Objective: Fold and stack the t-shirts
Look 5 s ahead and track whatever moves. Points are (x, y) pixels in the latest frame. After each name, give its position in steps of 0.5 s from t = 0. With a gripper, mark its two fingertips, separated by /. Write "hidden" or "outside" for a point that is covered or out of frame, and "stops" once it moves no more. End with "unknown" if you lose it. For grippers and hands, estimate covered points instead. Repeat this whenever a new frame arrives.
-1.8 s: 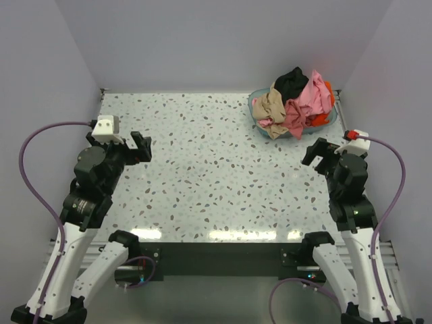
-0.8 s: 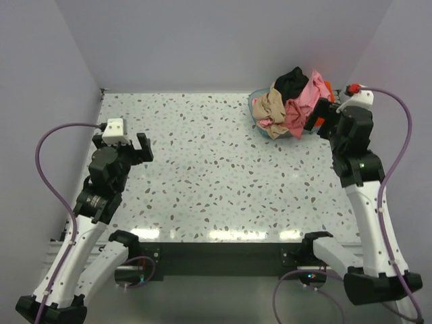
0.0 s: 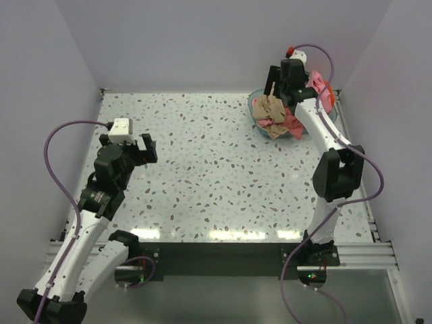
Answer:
black t-shirt: (292, 84) (292, 84) (292, 84) (292, 84) (293, 81) (298, 69) (283, 73) (250, 119) (226, 159) (226, 164) (227, 163)
robot's left gripper: (128, 142)/(154, 142) (130, 143)/(156, 144) (132, 142)/(158, 143) (133, 143)/(159, 143) (132, 142)/(158, 143) (130, 142)/(157, 142) (130, 142)/(156, 142) (127, 141)/(153, 141) (140, 146)/(164, 145) (157, 156)/(181, 155) (155, 154)/(180, 153)
robot's right gripper: (271, 88)/(292, 91) (275, 85)/(294, 89) (285, 91)/(302, 96) (289, 89)/(293, 91) (295, 80)/(295, 80) (312, 32)/(312, 32) (301, 21)/(302, 21) (241, 63)/(242, 63) (239, 108)/(262, 108) (229, 180)/(248, 177) (215, 203)/(233, 199)

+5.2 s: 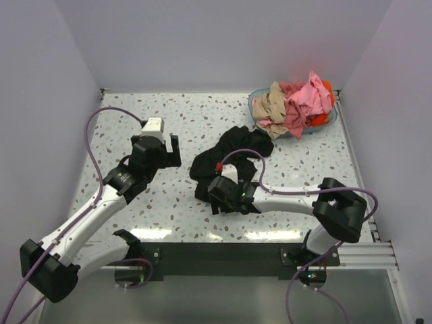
black t-shirt: (227, 163) (233, 159) (238, 154) (250, 158) (254, 159) (254, 159) (255, 159) (256, 158) (255, 158) (255, 166) (255, 174)
robot's left gripper: (153, 151)/(179, 151) (151, 150)/(177, 150) (149, 149)/(175, 149) (183, 166)/(206, 172) (214, 184)/(231, 193) (222, 179)/(235, 185) (222, 176)/(232, 180) (233, 177)/(233, 177) (213, 140)/(215, 141) (185, 163)/(201, 169) (202, 193)/(217, 204)
robot's right gripper: (214, 207)/(233, 203) (220, 203)/(224, 202) (240, 174)/(240, 174) (293, 152)/(293, 152) (297, 152)/(297, 152) (296, 152)/(296, 152) (298, 153)/(298, 153) (300, 153)/(300, 153) (312, 133)/(312, 133) (313, 145)/(313, 145) (309, 149)/(309, 149)

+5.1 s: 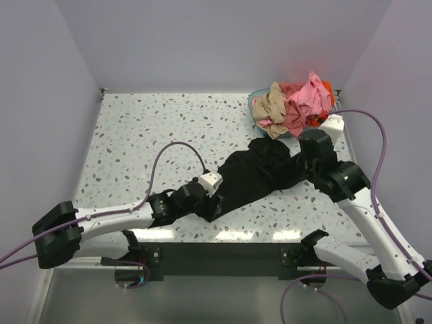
black t-shirt: (254, 176) (256, 174) (259, 171) (261, 169) (255, 145) (244, 135) (240, 148) (234, 100) (227, 117) (220, 145) (205, 167)
robot's left gripper: (206, 198)/(220, 209) (210, 211)/(222, 221) (213, 210)/(219, 215) (210, 203)/(210, 203) (177, 114)/(177, 114) (118, 83)/(118, 83) (149, 72)/(149, 72) (130, 47)/(130, 47) (89, 73)/(89, 73) (115, 101)/(115, 101) (101, 121)/(108, 118)
robot's right gripper: (308, 150)/(308, 150) (310, 150)/(310, 150) (311, 151)/(311, 151) (311, 148)/(311, 148) (327, 110)/(327, 110) (381, 95)/(381, 95) (304, 66)/(304, 66) (314, 42)/(314, 42) (371, 65)/(371, 65) (349, 52)/(349, 52) (221, 63)/(231, 62)

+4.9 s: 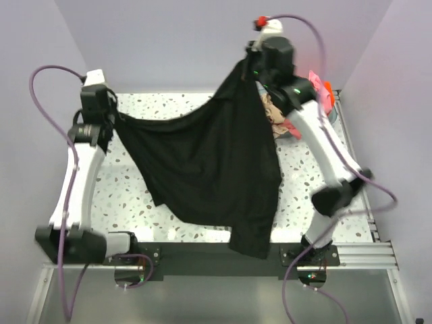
black t-shirt: (215, 165) (172, 171) (172, 171) (171, 171) (176, 169) (194, 166) (203, 163) stops
robot's left gripper: (114, 114)/(114, 114) (106, 124)/(129, 115) (130, 147)/(151, 140) (133, 156)/(154, 149) (146, 158)/(166, 153) (168, 148)/(188, 146) (182, 133)/(203, 134) (142, 164)/(165, 156) (134, 195)/(151, 183) (138, 202)/(150, 194) (138, 201)/(148, 193)
robot's right gripper: (244, 62)/(244, 62) (220, 108)/(242, 105) (196, 150)/(215, 141) (189, 166)/(207, 159) (198, 165)/(216, 162) (219, 161)/(238, 161) (230, 162)/(250, 161) (221, 154)/(241, 151) (219, 164)/(238, 160) (223, 165)/(243, 162) (225, 165)/(245, 162)

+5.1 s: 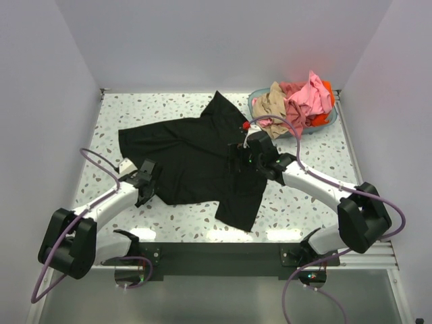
robot's left gripper: (138, 199)/(148, 191) (140, 198)/(148, 191) (144, 193)/(145, 192) (144, 192)/(144, 192) (135, 196)/(135, 196) (127, 191)/(127, 191) (127, 190)/(127, 190) stops
robot's right gripper: (225, 166)/(245, 163) (226, 166)/(245, 163) (226, 168)/(246, 165) (228, 170)/(248, 166) (235, 182)/(254, 180) (243, 192)/(264, 191) (247, 211)/(267, 210) (244, 225)/(262, 223) (240, 229)/(250, 228) (251, 226)/(251, 226) (248, 200)/(248, 200)

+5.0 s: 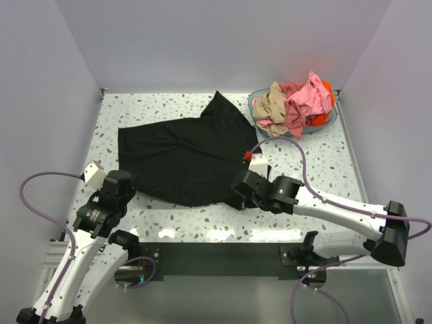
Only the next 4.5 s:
black t-shirt: (198, 159) (194, 155) (193, 153) (192, 151) stops
robot's left gripper: (127, 186)/(127, 186) (125, 186)/(125, 186) (125, 187)/(125, 187) (129, 179)/(129, 179) (130, 169)/(130, 169) (117, 174)/(117, 174) (116, 176)/(116, 176) (107, 177)/(122, 160) (135, 165)/(155, 154) (162, 176)/(182, 171)
robot's right gripper: (248, 197)/(248, 197) (238, 172)/(238, 172) (233, 164)/(233, 164) (234, 146)/(234, 146) (231, 140)/(231, 140) (233, 135)/(233, 135) (231, 130)/(231, 130) (221, 120)/(238, 119) (226, 136)/(240, 135) (222, 144)/(231, 144)

